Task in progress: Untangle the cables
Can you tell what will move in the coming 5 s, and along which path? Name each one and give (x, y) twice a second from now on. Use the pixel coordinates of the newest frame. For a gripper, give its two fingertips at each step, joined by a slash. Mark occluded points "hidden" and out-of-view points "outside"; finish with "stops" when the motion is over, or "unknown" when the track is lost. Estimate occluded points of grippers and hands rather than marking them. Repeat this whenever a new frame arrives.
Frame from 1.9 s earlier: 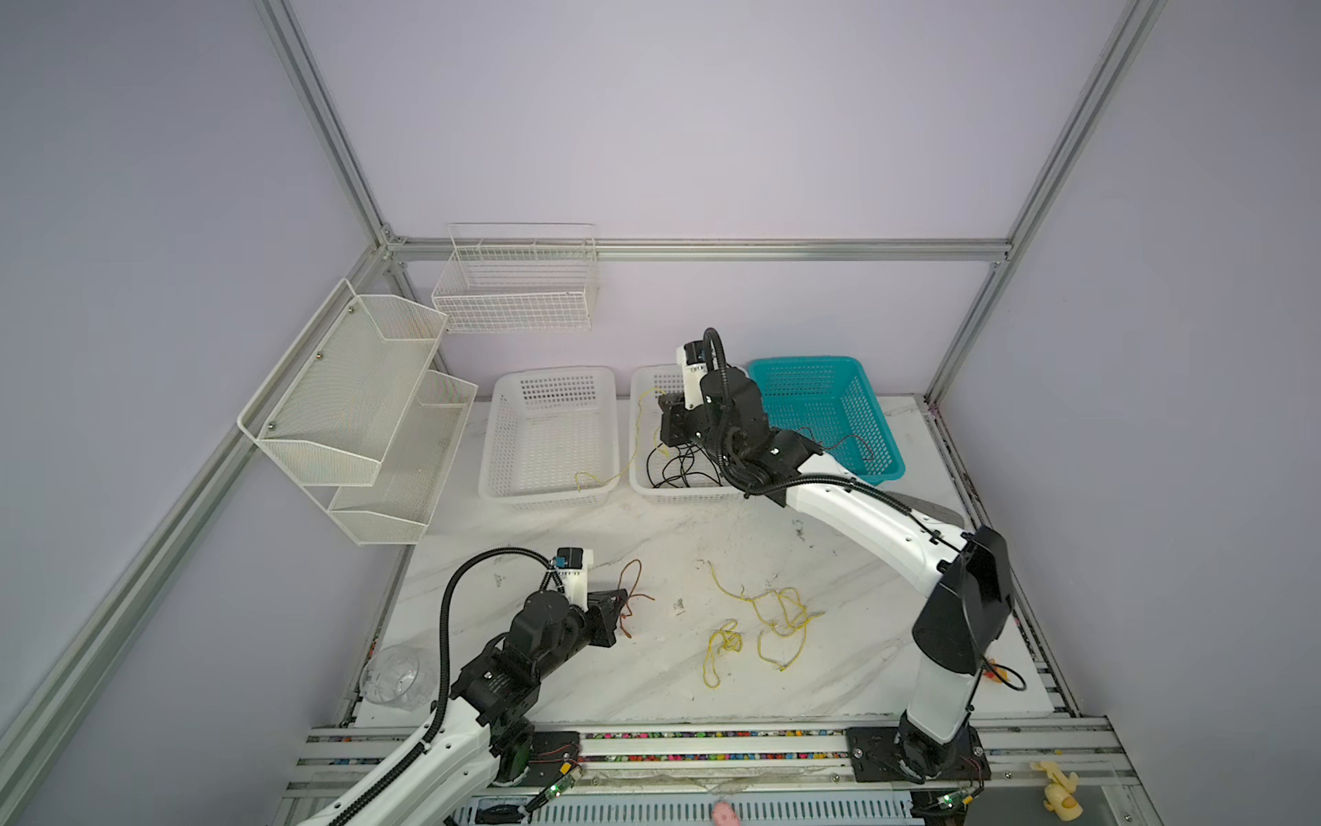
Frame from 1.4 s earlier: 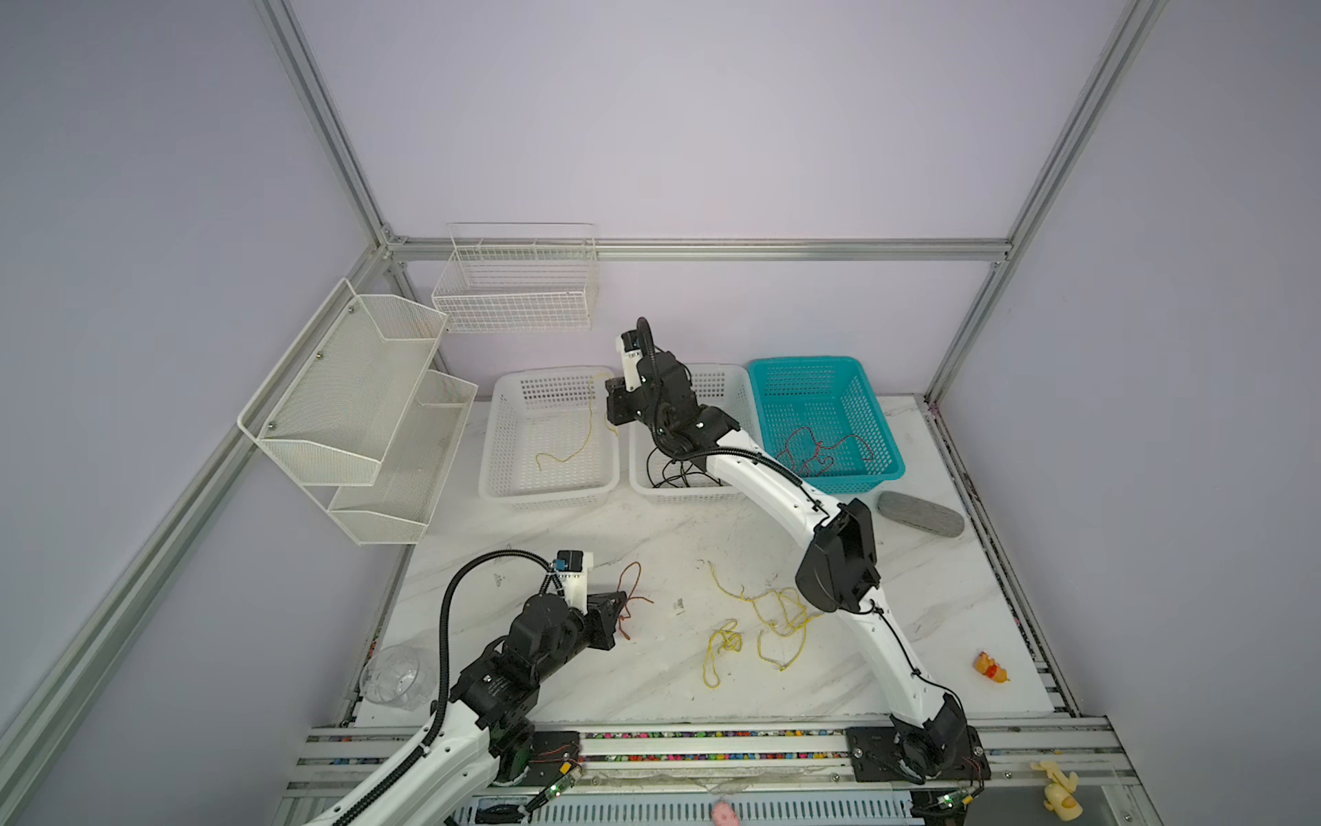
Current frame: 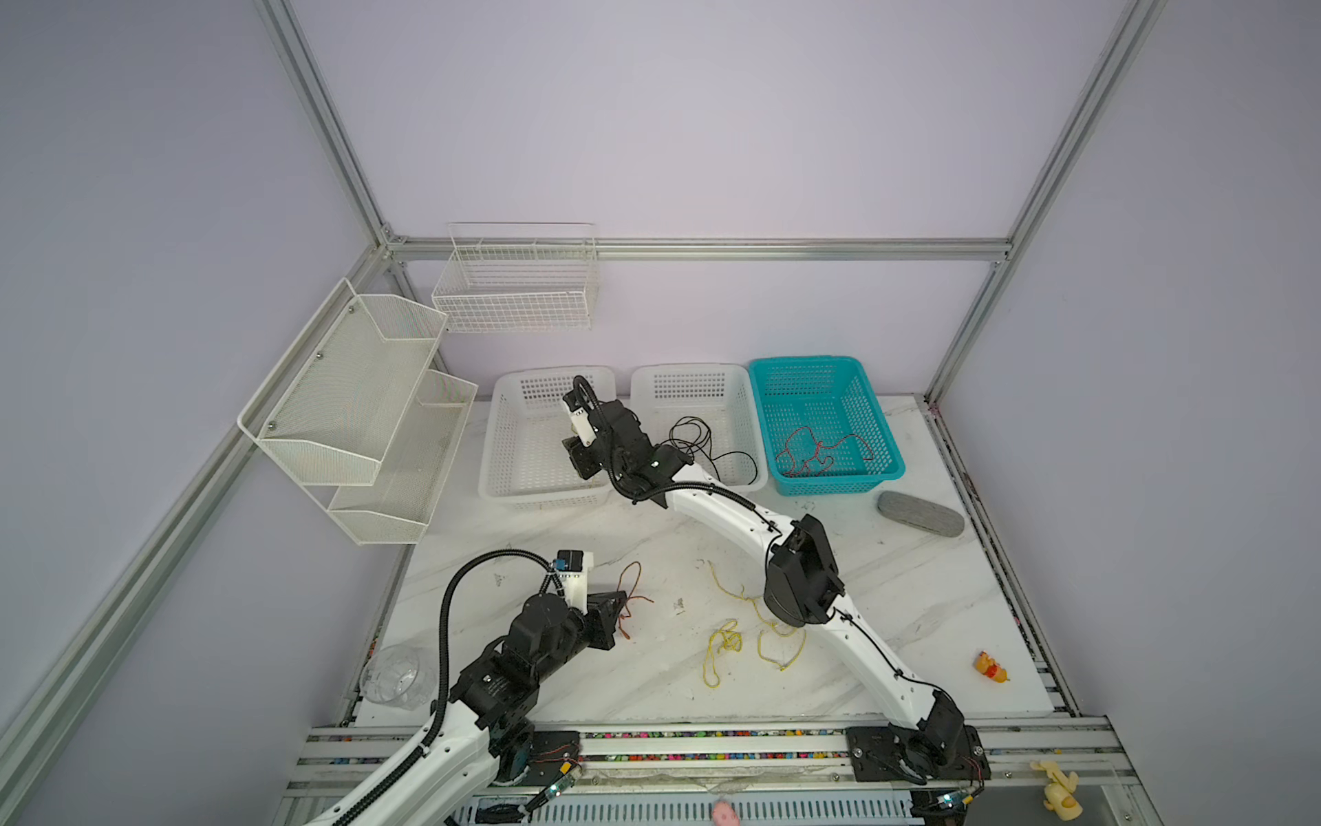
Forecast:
thin yellow cable: (557, 473) (556, 475) (555, 477) (559, 479) (565, 474) (573, 472) (570, 480) (572, 481) (584, 471) stops
robot's left gripper: (623, 596)/(624, 596) (622, 595)/(623, 595) (622, 595)/(623, 595) (621, 596)/(622, 596) (620, 603)/(622, 603) (613, 599)/(615, 598) (611, 597)/(623, 595) (595, 557)/(642, 549) (586, 523)/(623, 501) (582, 486)/(607, 470) (579, 477)/(594, 469)
robot's right gripper: (561, 443)/(579, 431) (554, 426)/(579, 410) (566, 450)/(591, 434) (602, 451)/(629, 432) (613, 440)/(640, 420) (588, 424)/(619, 402) (568, 437)/(599, 413) (576, 435)/(607, 414) (566, 423)/(599, 407) (569, 439)/(599, 423) (563, 447)/(591, 430)

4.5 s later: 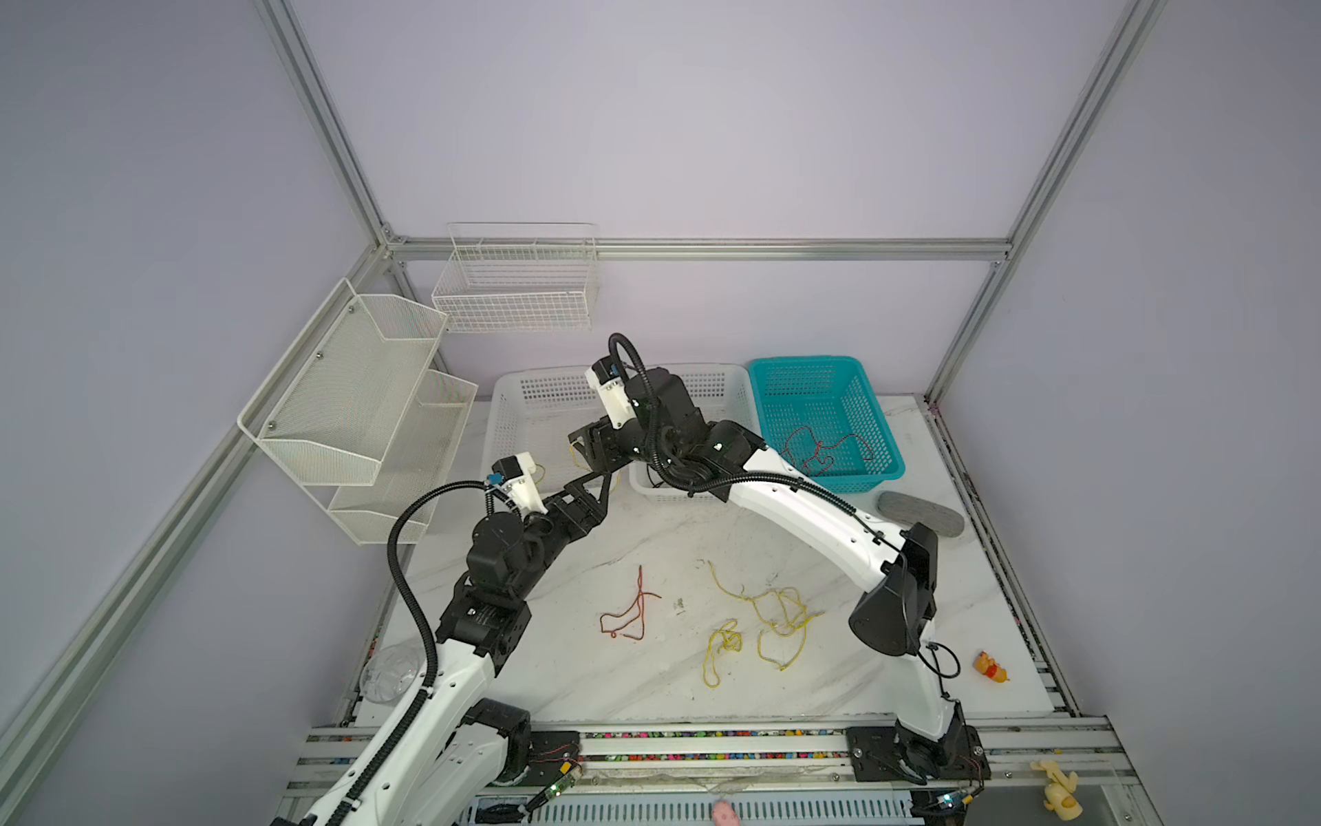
red cable: (632, 609) (632, 609) (632, 609) (632, 609) (632, 609) (632, 609) (632, 609) (632, 609) (632, 609) (633, 611) (655, 576)
robot's left gripper: (582, 486)/(607, 470) (579, 477)/(594, 469) (580, 472)/(581, 471) (570, 463)/(571, 463) (567, 424)/(569, 424) (577, 442)/(578, 441) (565, 442)/(578, 433) (523, 418)/(557, 391) (516, 498)/(555, 468) (519, 522)/(561, 495) (525, 524)/(567, 497)
robot's right gripper: (569, 439)/(599, 423) (563, 447)/(591, 430) (567, 454)/(595, 436) (600, 469)/(630, 452) (672, 435)/(705, 424) (711, 440)/(745, 428) (693, 496)/(725, 480) (655, 571)/(685, 553) (634, 602)/(661, 587) (637, 595)/(642, 592) (645, 566)/(647, 565)

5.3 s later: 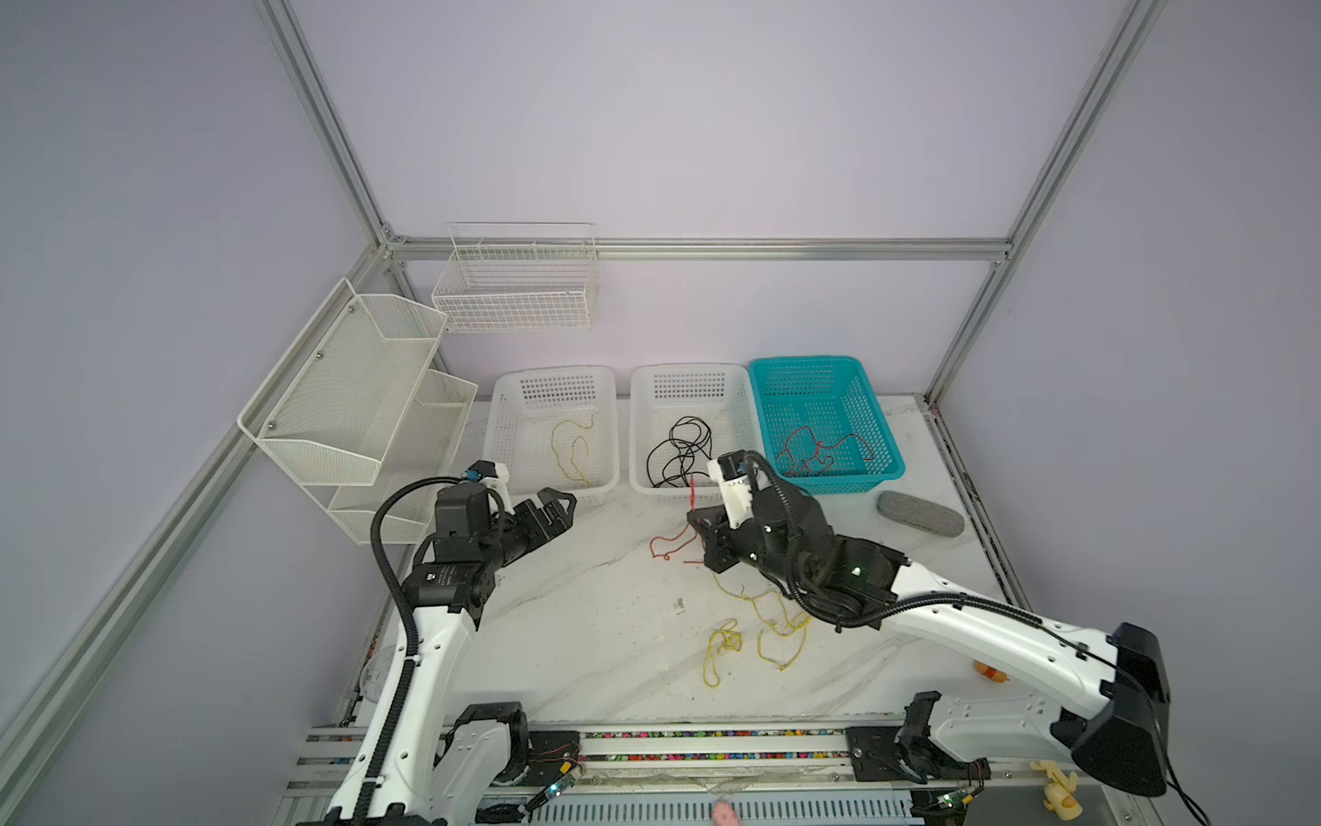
red cable: (679, 533) (778, 468) (811, 447) stops
robot's left gripper: (534, 524)/(574, 498) (547, 526)/(585, 502) (552, 528)/(589, 504) (557, 529)/(593, 505) (565, 530)/(601, 508) (610, 576)/(650, 564) (659, 636)/(692, 636) (683, 651)/(715, 656) (699, 628)/(727, 632) (701, 647)/(729, 651) (711, 652)/(728, 656)
robot's right gripper: (692, 514)/(693, 513) (794, 436)/(796, 436) (835, 426)/(836, 427) (832, 431)/(837, 433) (822, 419)/(845, 434) (840, 413)/(877, 438) (842, 462)/(880, 483) (840, 465)/(878, 484) (840, 462)/(877, 481) (833, 465)/(870, 483) (814, 491)/(852, 507)

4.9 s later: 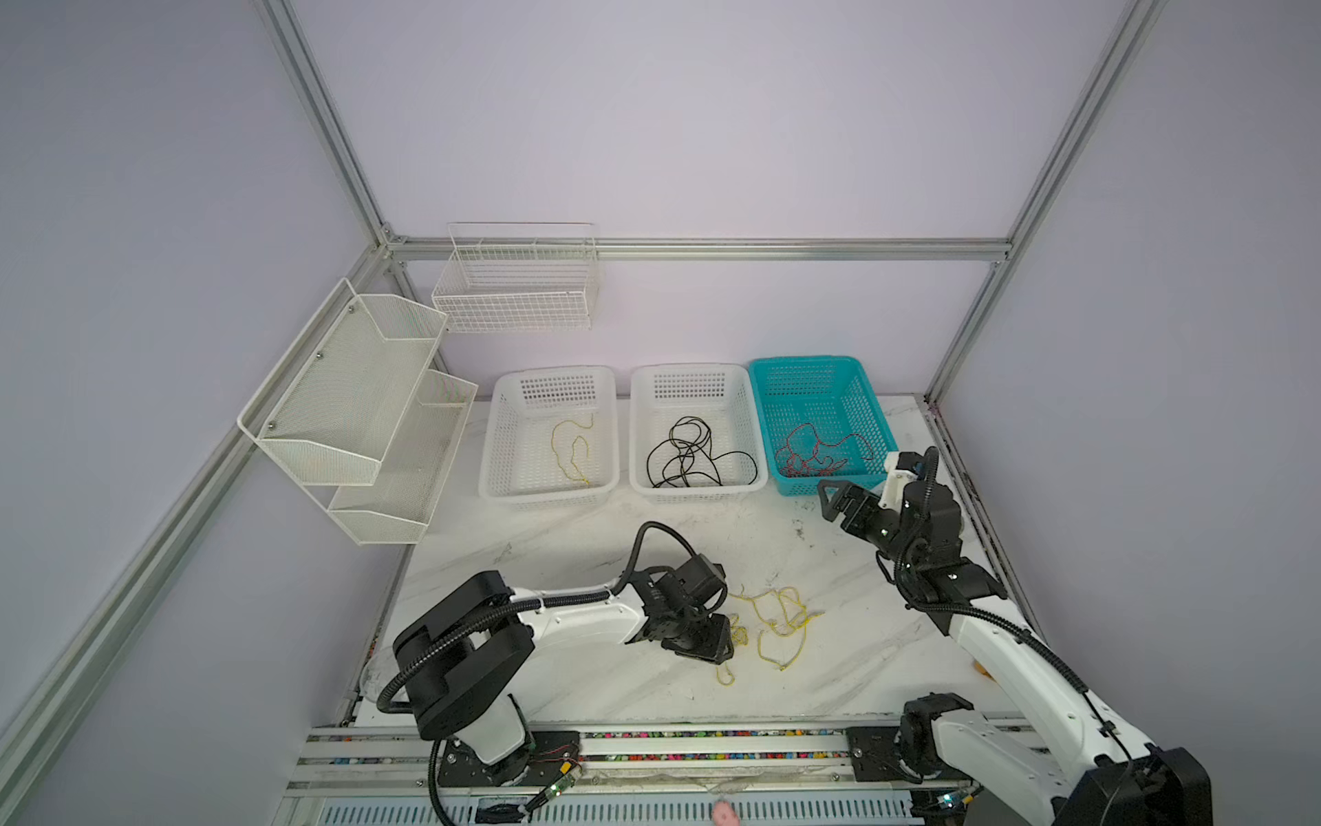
bunched yellow cable: (731, 646) (727, 646) (718, 627) (666, 519) (603, 457) (574, 460) (567, 470) stops
robot's left gripper: (713, 651)/(733, 654) (716, 649)/(721, 651) (711, 643)/(713, 644) (660, 527)/(662, 527) (590, 442)/(592, 441) (560, 445)/(562, 445) (545, 460)/(552, 457) (533, 442)/(562, 427) (543, 445)/(573, 426) (551, 465)/(581, 447) (575, 501)/(604, 484)
robot's right gripper: (820, 485)/(857, 502) (797, 526)/(836, 539) (796, 558)/(834, 571) (797, 575)/(827, 586) (807, 591)/(831, 602) (815, 603)/(837, 615) (815, 607)/(836, 619) (811, 603)/(830, 615) (809, 603)/(822, 610) (808, 608)/(819, 614) (797, 610)/(798, 611)

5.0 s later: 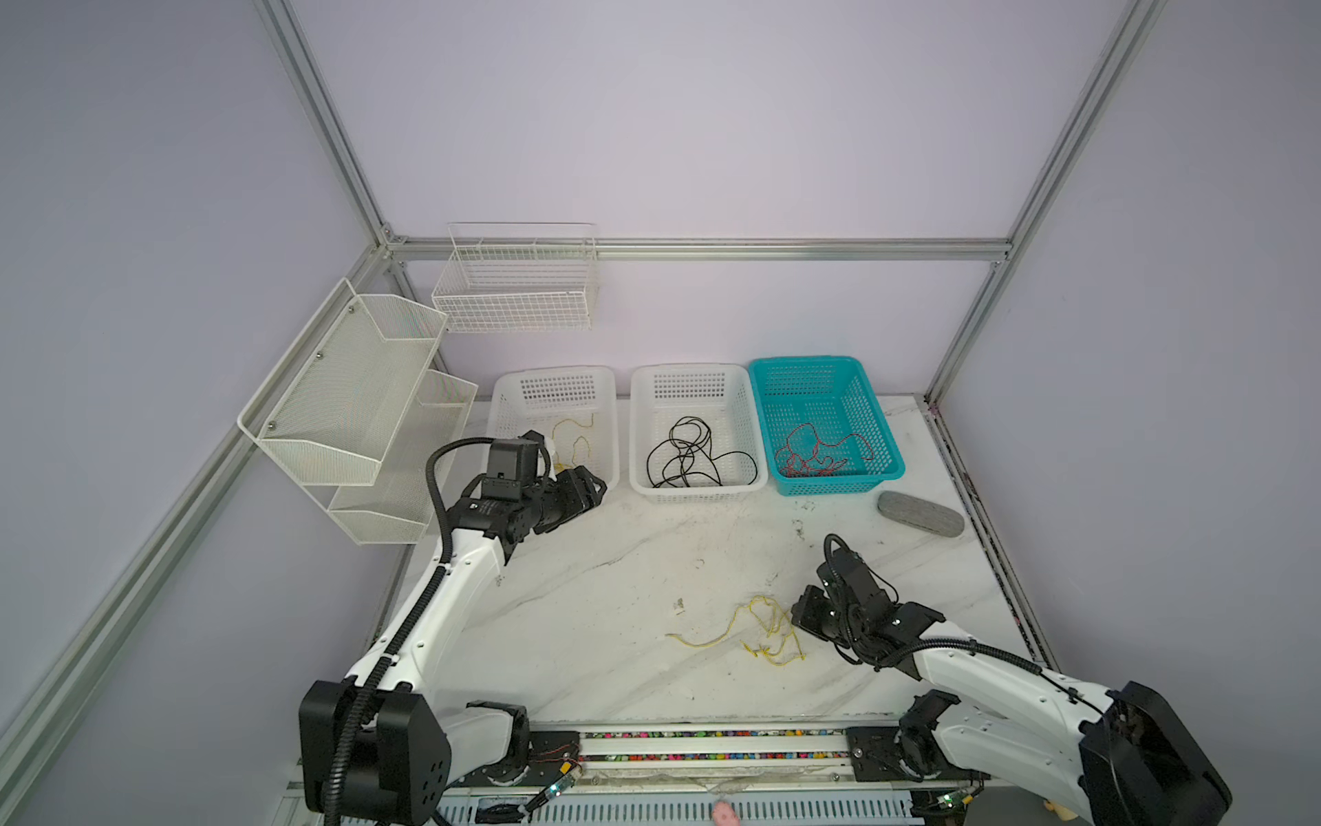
looped yellow cable: (772, 626) (741, 584) (723, 551) (671, 491) (605, 452) (575, 449) stops
robot's left gripper: (576, 502)/(606, 485) (615, 515)/(643, 501) (630, 522)/(657, 512) (574, 534)/(622, 530) (504, 540)/(565, 533) (496, 544)/(557, 534) (496, 544)/(557, 534) (498, 544)/(559, 534) (549, 546)/(603, 546) (624, 561)/(671, 583) (678, 570)/(718, 607)
robot's right gripper: (795, 609)/(797, 610) (769, 558)/(771, 559) (760, 513)/(762, 513) (703, 447)/(705, 447) (617, 394)/(618, 394) (597, 426)/(598, 426) (589, 431)/(602, 428) (587, 419)/(620, 411) (676, 403)/(729, 394) (829, 446)/(886, 448) (869, 485)/(928, 492)

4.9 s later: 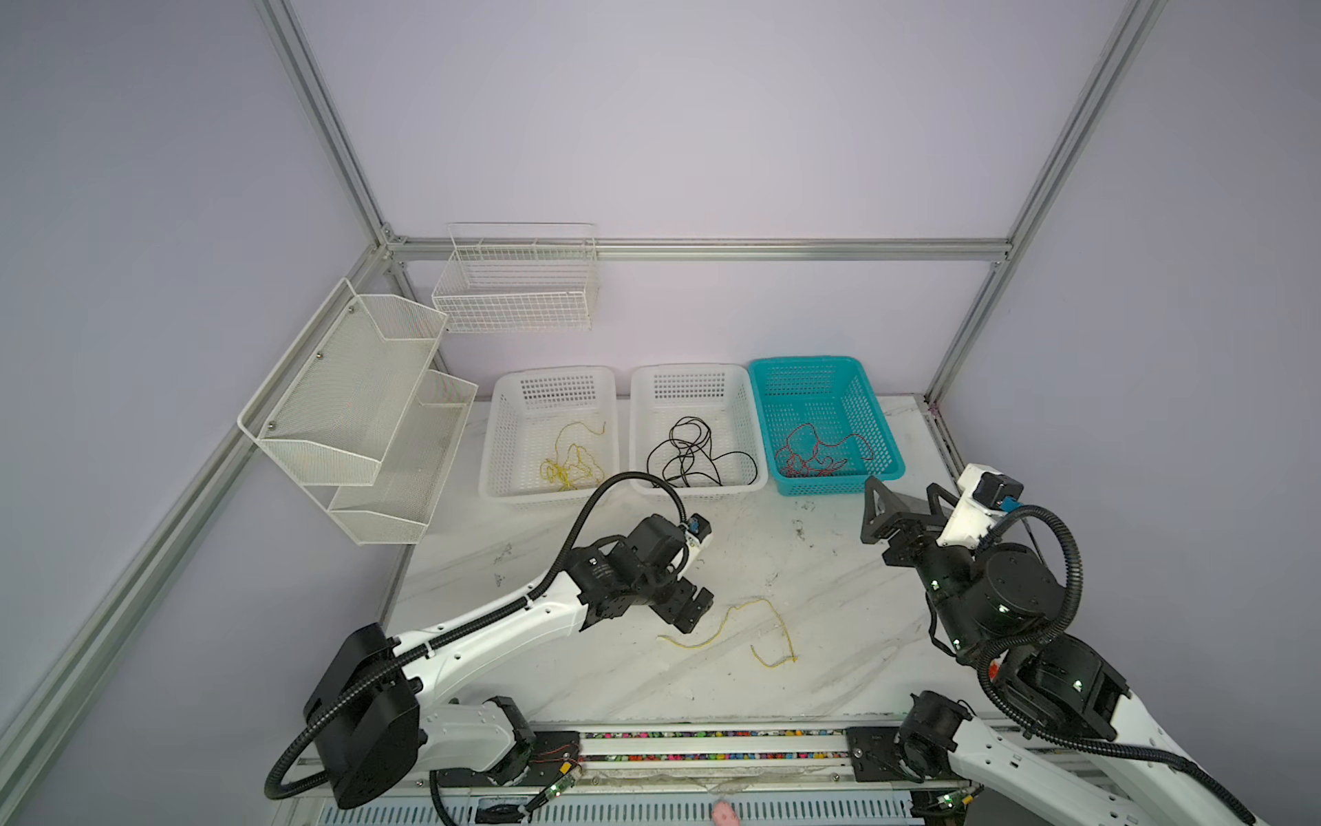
long yellow cable: (741, 630) (741, 630) (741, 630) (741, 630) (741, 629) (742, 617) (746, 563) (706, 473) (648, 403) (603, 386) (585, 398)
robot's left gripper: (669, 569)/(710, 605) (710, 577)/(742, 615) (731, 580)/(755, 610) (737, 592)/(753, 613) (740, 600)/(748, 611) (743, 602)/(744, 604) (747, 546)/(748, 547) (695, 441)/(697, 442) (632, 373)/(634, 374) (578, 373)/(580, 373) (557, 373)/(558, 373)
robot's right gripper: (867, 479)/(926, 485) (878, 494)/(937, 503) (876, 496)/(935, 505) (877, 497)/(936, 505) (876, 498)/(934, 506) (874, 497)/(932, 505) (877, 496)/(936, 505) (887, 495)/(946, 506) (887, 495)/(946, 506) (871, 496)/(929, 504) (853, 498)/(912, 503)

